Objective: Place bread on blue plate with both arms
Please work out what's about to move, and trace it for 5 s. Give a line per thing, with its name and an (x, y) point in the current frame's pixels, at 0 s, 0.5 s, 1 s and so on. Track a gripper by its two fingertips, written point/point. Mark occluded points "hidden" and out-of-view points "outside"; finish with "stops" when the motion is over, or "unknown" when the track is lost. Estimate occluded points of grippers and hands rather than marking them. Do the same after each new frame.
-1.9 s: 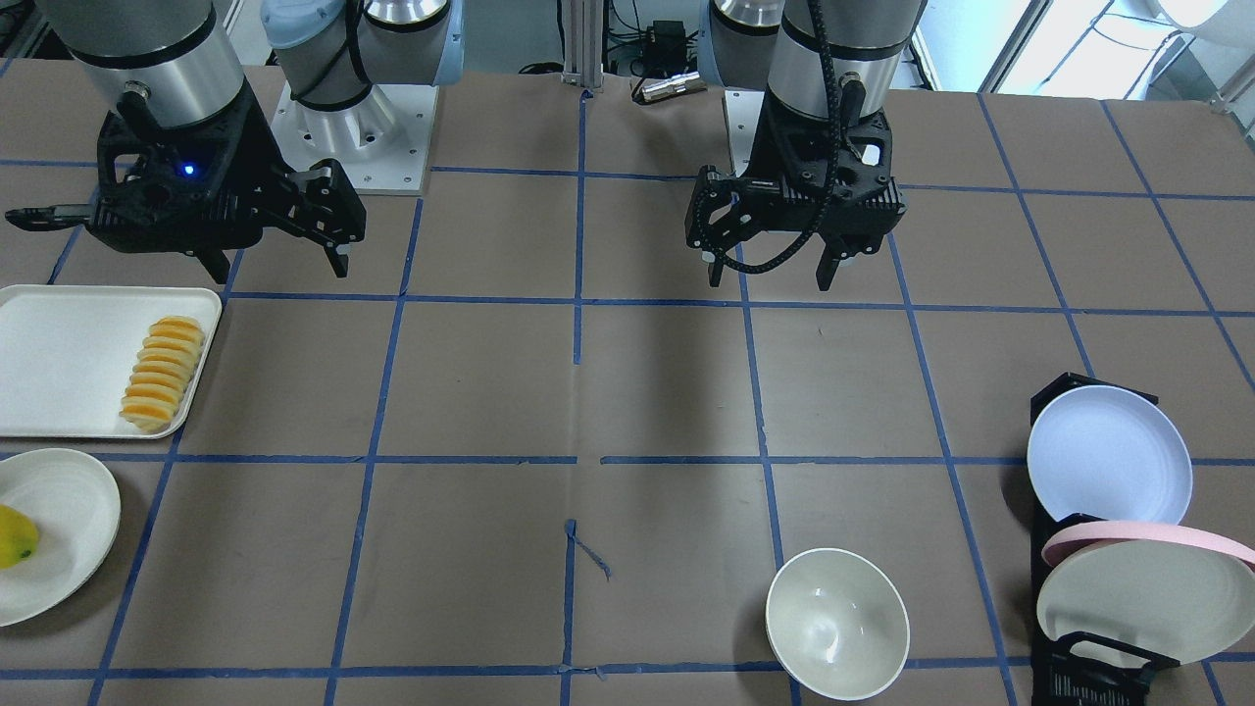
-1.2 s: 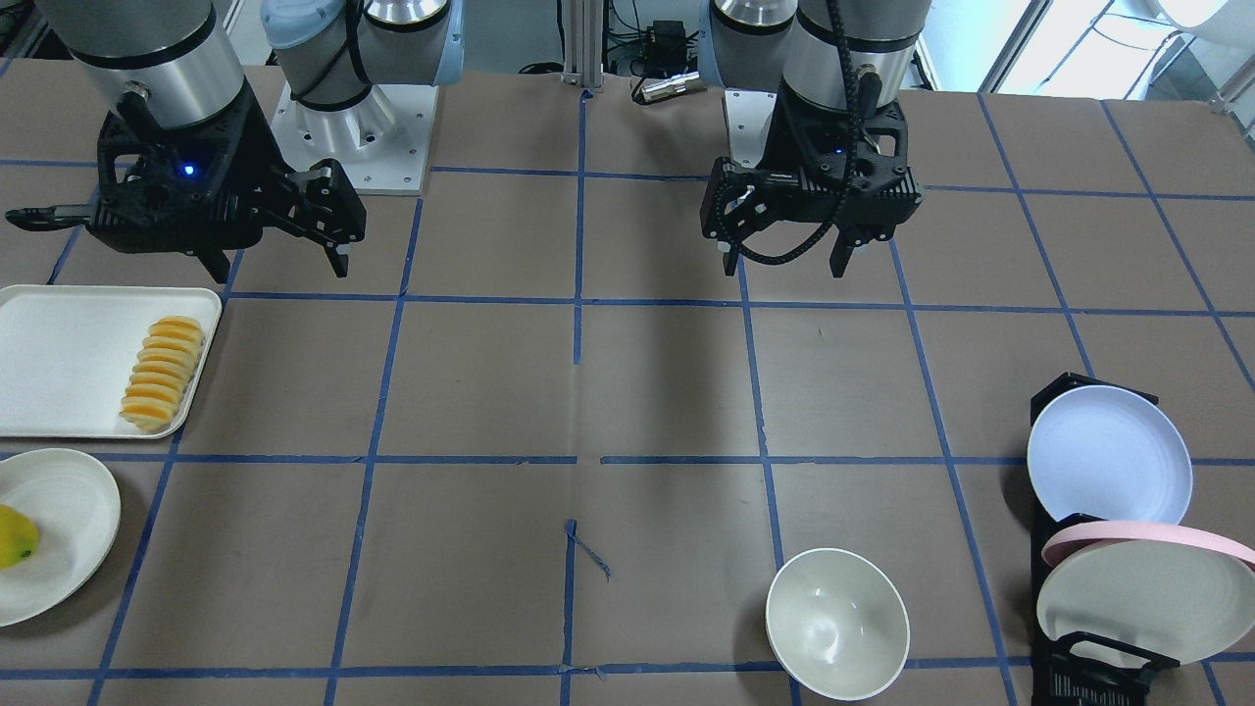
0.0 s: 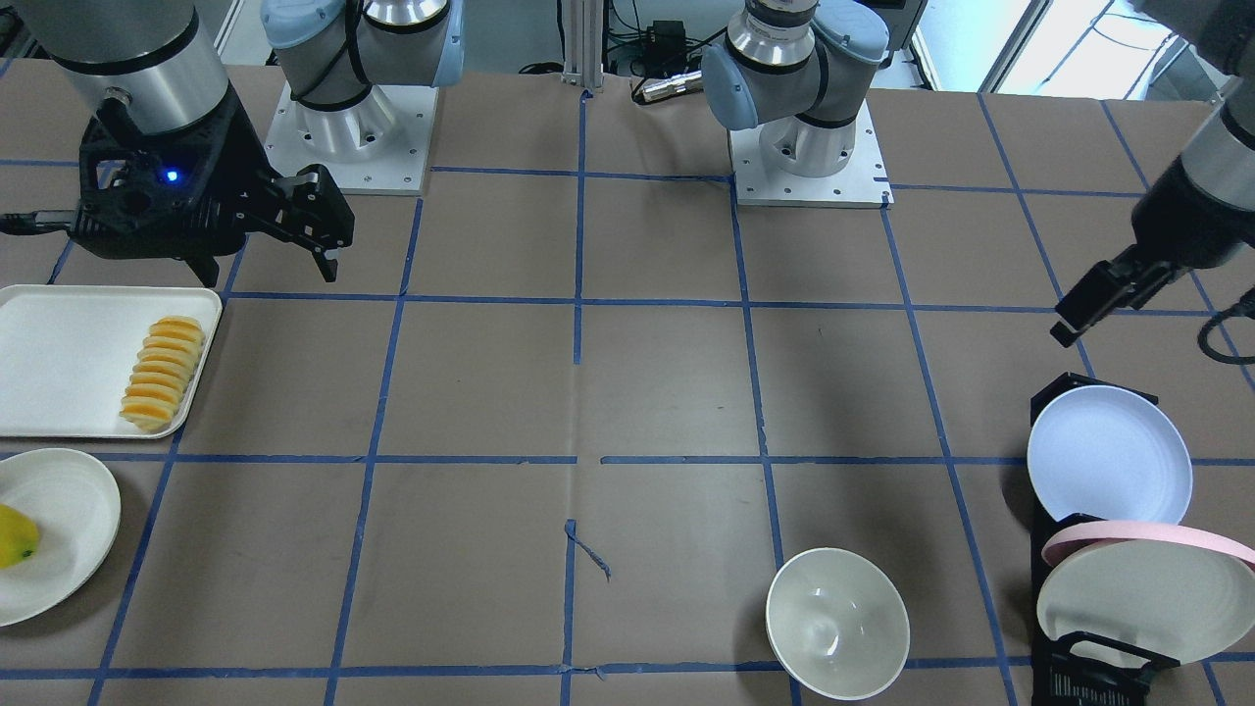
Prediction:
ridged yellow bread: (163, 373) (163, 373) (163, 373) (162, 373) (160, 373) (157, 374) (153, 376) (149, 377) (144, 377) (140, 377) (134, 377)
blue plate: (1108, 455) (1108, 455) (1108, 455) (1108, 455) (1108, 455) (1106, 454) (1105, 453) (1105, 451) (1106, 447) (1107, 444) (1083, 418)
robot's left gripper: (1124, 306)/(1059, 339) (1185, 363)/(1136, 397) (1193, 423)/(1147, 450) (1169, 428)/(1143, 444) (1157, 434)/(1156, 435) (1163, 416)/(1163, 416) (1176, 386)/(1176, 386) (1169, 412)/(1166, 414) (1161, 420)/(1154, 425) (1162, 419)/(1162, 419) (1184, 388)/(1184, 388)
robot's right gripper: (330, 278)/(223, 282) (262, 355)/(167, 351) (195, 361)/(116, 352) (201, 363)/(128, 358) (199, 366)/(126, 365) (188, 363)/(118, 361) (171, 366)/(142, 365) (157, 371)/(147, 371) (148, 371)/(137, 370) stops

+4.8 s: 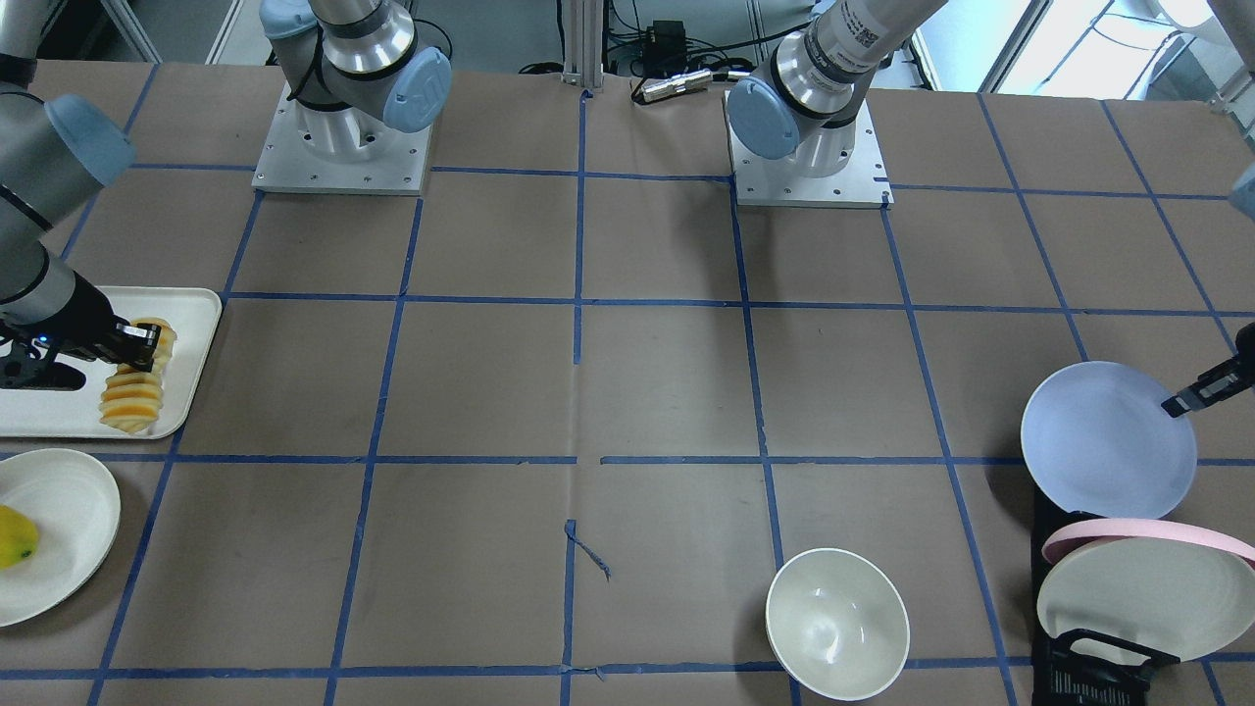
ridged yellow bread: (137, 377) (130, 378) (124, 380) (129, 400) (172, 423) (241, 427) (311, 433) (386, 439) (485, 437) (551, 425) (569, 413)
blue plate: (1108, 441) (1049, 386) (975, 335) (740, 326) (617, 356) (593, 386) (584, 405) (578, 418) stops
robot's left gripper: (1170, 409)/(1170, 409) (1180, 344)/(1180, 344) (1055, 323)/(1055, 323) (837, 343)/(837, 343) (686, 388)/(686, 388) (664, 419)/(664, 419) (649, 436)/(649, 436) (672, 464)/(639, 439) (768, 409)/(690, 376) (847, 320)/(753, 308) (857, 289)/(762, 279)
robot's right gripper: (148, 367)/(140, 366) (144, 364)/(136, 364) (135, 363)/(126, 363) (140, 381)/(130, 381) (182, 406)/(173, 407) (257, 406)/(248, 406) (321, 405)/(312, 405) (388, 416)/(380, 416) (488, 413)/(480, 413) (578, 400)/(570, 400) (603, 401)/(553, 395)

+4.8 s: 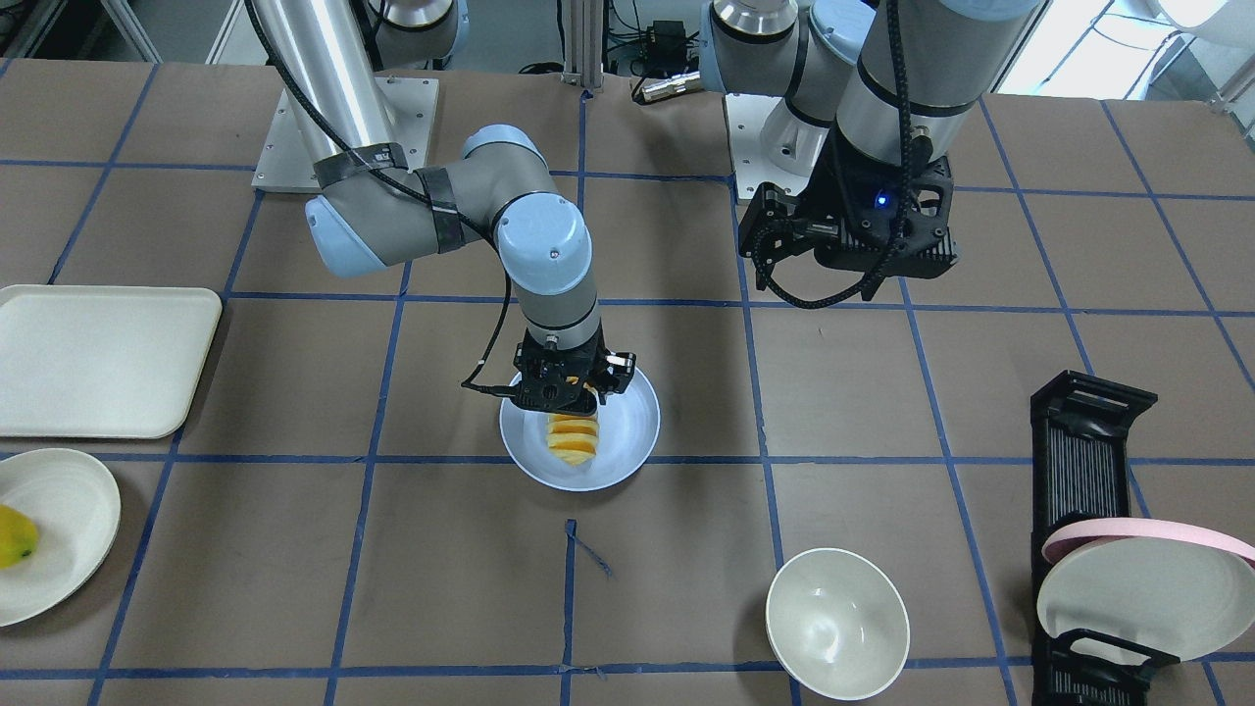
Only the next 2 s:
robot's right gripper: (597, 396)/(567, 392) (586, 419)/(516, 411) (464, 409)/(382, 406) (373, 314)/(279, 309) (368, 270)/(275, 264)

